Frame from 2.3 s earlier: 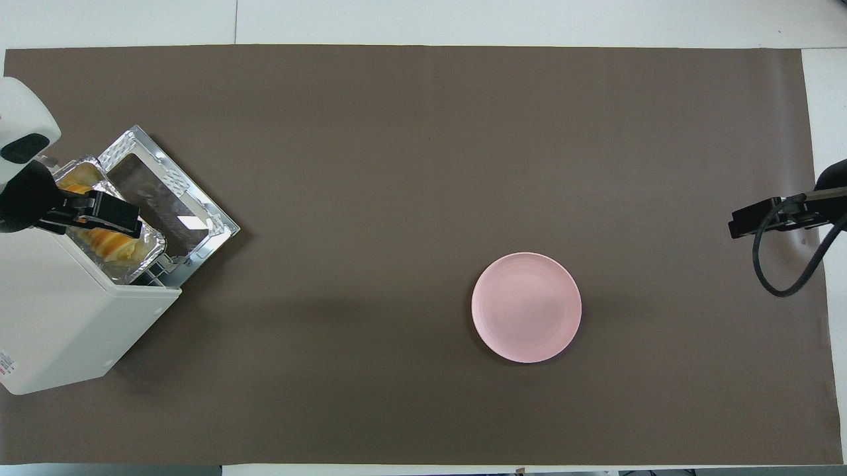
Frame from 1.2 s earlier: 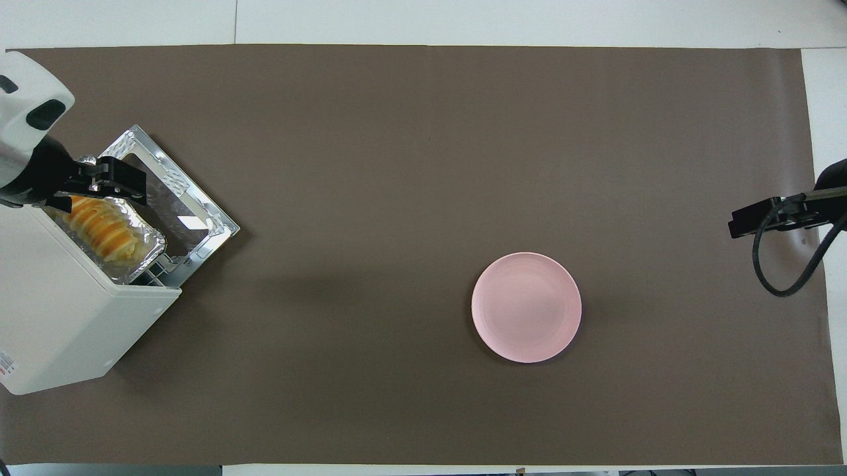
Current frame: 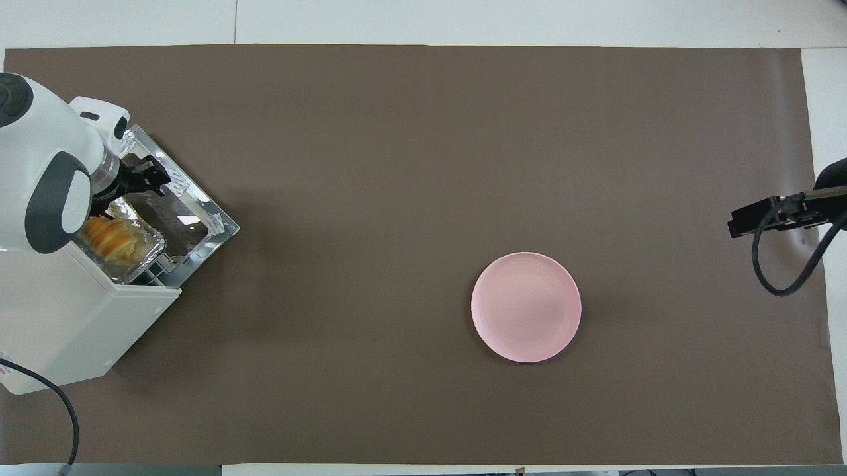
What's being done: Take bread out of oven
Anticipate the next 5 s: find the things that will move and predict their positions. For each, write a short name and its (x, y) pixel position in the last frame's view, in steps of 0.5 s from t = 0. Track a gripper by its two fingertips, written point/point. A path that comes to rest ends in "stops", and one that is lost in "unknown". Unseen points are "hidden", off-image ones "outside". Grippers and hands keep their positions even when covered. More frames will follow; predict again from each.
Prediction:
foil tray: (105, 221) (102, 219) (157, 213) (288, 220) (365, 252) (371, 267) stops
golden ridged bread loaf: (101, 222) (99, 220) (155, 211) (289, 213) (366, 242) (372, 257) stops
robot's left gripper: (155, 189)/(107, 211) (146, 205)/(121, 217) (157, 179)/(156, 179) (356, 213)/(355, 213) (401, 260)/(398, 259) (376, 215)/(330, 220) (180, 218)/(110, 231) (152, 265)/(78, 276) (151, 253)/(80, 261) (151, 250)/(81, 257) (147, 247)/(77, 255)
robot's right gripper: (804, 220)/(736, 229) (804, 220)/(736, 229) (804, 220)/(736, 229) (804, 220)/(736, 229) (804, 220)/(736, 229) (804, 220)/(735, 229) (800, 220)/(732, 229) (725, 215)/(657, 220) (546, 227)/(488, 220) (464, 241)/(414, 228) (450, 233)/(403, 220)

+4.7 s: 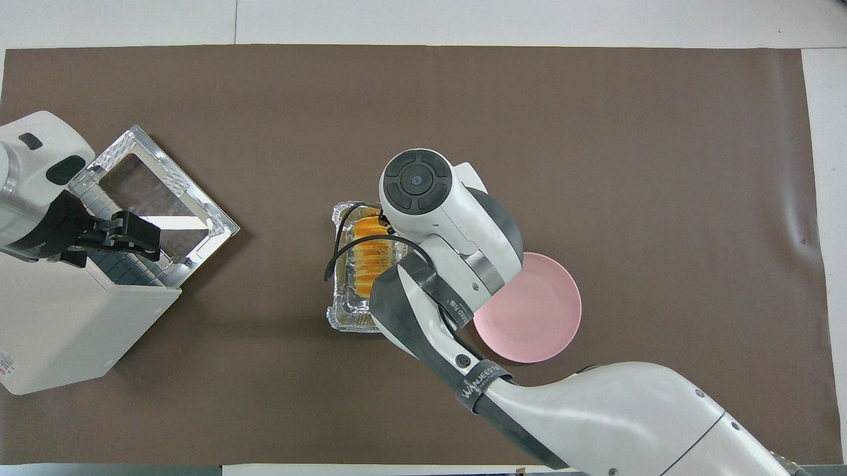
foil tray: (371, 267) (371, 267) (371, 267) (373, 266) (373, 257) (439, 196) (529, 158) (562, 155) stops
golden ridged bread loaf: (372, 257) (372, 257) (372, 257) (375, 255) (378, 247) (441, 187) (526, 151) (553, 150) stops
robot's left gripper: (152, 251)/(82, 258) (146, 247)/(76, 254) (144, 245)/(73, 252) (137, 243)/(65, 250) stops
robot's right gripper: (453, 239)/(405, 226) (449, 236)/(401, 223) (441, 252)/(396, 244) (421, 254)/(408, 252) (411, 245)/(410, 245) (474, 181)/(473, 181) (574, 136)/(574, 136) (589, 140)/(588, 140) (611, 149)/(586, 149) (607, 144)/(559, 146) (587, 152)/(540, 154)

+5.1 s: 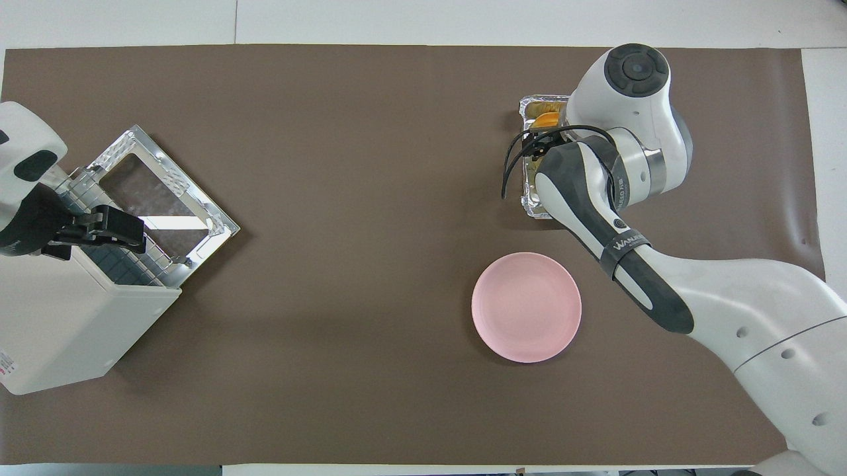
golden ridged bread loaf: (551, 153) (552, 152) (556, 153) (562, 151) (586, 168) (560, 256) (537, 299) (526, 307) stops
robot's right gripper: (583, 153)/(536, 155) (571, 154)/(542, 155) (561, 157)/(555, 157) (571, 153)/(565, 153) (586, 173)/(579, 173) (570, 262)/(564, 262) (542, 305)/(536, 305) (534, 309)/(524, 308) (555, 300)/(509, 298) (645, 223)/(587, 223) (747, 216)/(678, 229)

